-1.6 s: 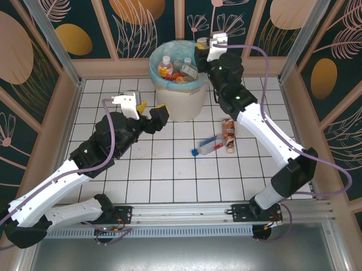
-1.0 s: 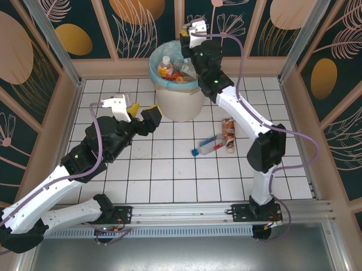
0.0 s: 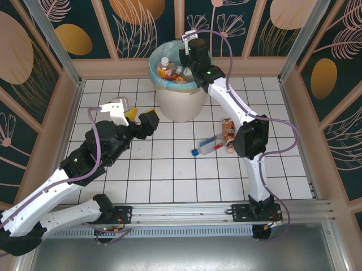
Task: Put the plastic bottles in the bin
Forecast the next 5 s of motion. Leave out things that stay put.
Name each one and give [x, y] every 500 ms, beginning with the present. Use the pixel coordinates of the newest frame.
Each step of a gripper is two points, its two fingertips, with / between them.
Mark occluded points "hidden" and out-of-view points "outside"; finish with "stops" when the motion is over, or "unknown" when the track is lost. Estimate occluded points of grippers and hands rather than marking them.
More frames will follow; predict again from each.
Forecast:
clear bottle with blue cap: [209, 146] [209, 146] [209, 146] [209, 146] [209, 146] [209, 146] hidden hidden hidden hidden [192, 123]
robot's left gripper: [137, 109]/[155, 109] [137, 110]/[155, 110] [138, 111]/[156, 111] [155, 116]/[172, 119] [180, 124]/[195, 130] [169, 144]/[184, 149] [160, 147]/[177, 149] [157, 144]/[174, 146] [154, 145]/[171, 146] [147, 139]/[165, 140] [125, 113]/[147, 114]
robot's right gripper: [185, 49]/[193, 47] [190, 51]/[198, 50] [183, 45]/[195, 43] [218, 93]/[231, 92] [222, 121]/[233, 117] [204, 151]/[209, 142] [198, 156]/[201, 144] [198, 156]/[198, 145] [192, 152]/[192, 145] [187, 147]/[187, 141] [173, 121]/[175, 115]

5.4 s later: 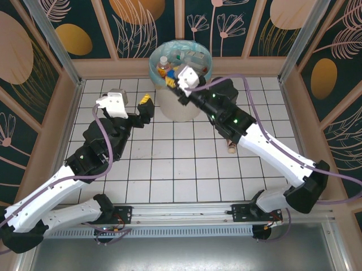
clear bottle with blue cap: [184, 81] [187, 44] [178, 52] [173, 47] [175, 54] [175, 64] stops
robot's left gripper: [122, 93]/[147, 95] [137, 88]/[160, 92] [128, 96]/[151, 98] [121, 102]/[144, 102] [122, 105]/[144, 104] [131, 112]/[152, 112] [128, 112]/[149, 111] [126, 113]/[147, 112] [126, 115]/[147, 113] stops
robot's right gripper: [169, 77]/[174, 71] [180, 34]/[186, 30] [166, 43]/[174, 37] [166, 38]/[171, 35] [170, 44]/[175, 40] [167, 51]/[175, 46] [161, 54]/[173, 46] [168, 52]/[175, 48] [170, 63]/[176, 59] [169, 62]/[179, 56] [171, 66]/[176, 63]

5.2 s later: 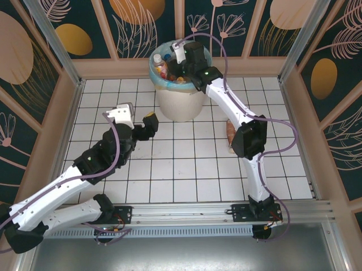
brown coffee bottle: [231, 134] [232, 134] [233, 134] [233, 134] [233, 133] [235, 130] [217, 82] [189, 50] [188, 58] [186, 66] [186, 66]
robot's left gripper: [131, 115]/[152, 113] [148, 109]/[169, 109] [182, 110]/[198, 114] [207, 124]/[221, 130] [208, 133]/[221, 138] [200, 128]/[215, 133] [162, 99]/[182, 104] [138, 95]/[161, 96] [140, 97]/[162, 98] [141, 100]/[163, 101] [139, 101]/[161, 101]
robot's right gripper: [170, 63]/[176, 60] [186, 53]/[197, 50] [239, 94]/[252, 97] [236, 128]/[250, 134] [229, 130]/[242, 135] [230, 127]/[240, 130] [211, 80]/[223, 79] [186, 53]/[197, 49] [182, 57]/[198, 52] [182, 41]/[195, 36] [178, 58]/[185, 55]

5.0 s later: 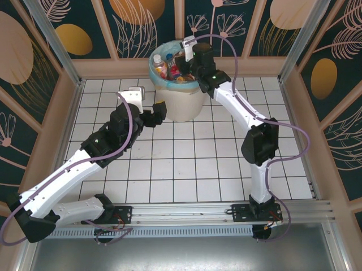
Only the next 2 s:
robot's left gripper: [139, 101]/[161, 101] [111, 87]/[134, 83] [88, 117]/[105, 107] [90, 121]/[108, 114] [93, 128]/[112, 123]
robot's right gripper: [178, 57]/[186, 55] [202, 52]/[218, 49] [259, 116]/[273, 120] [247, 132]/[260, 134] [249, 124]/[268, 128]

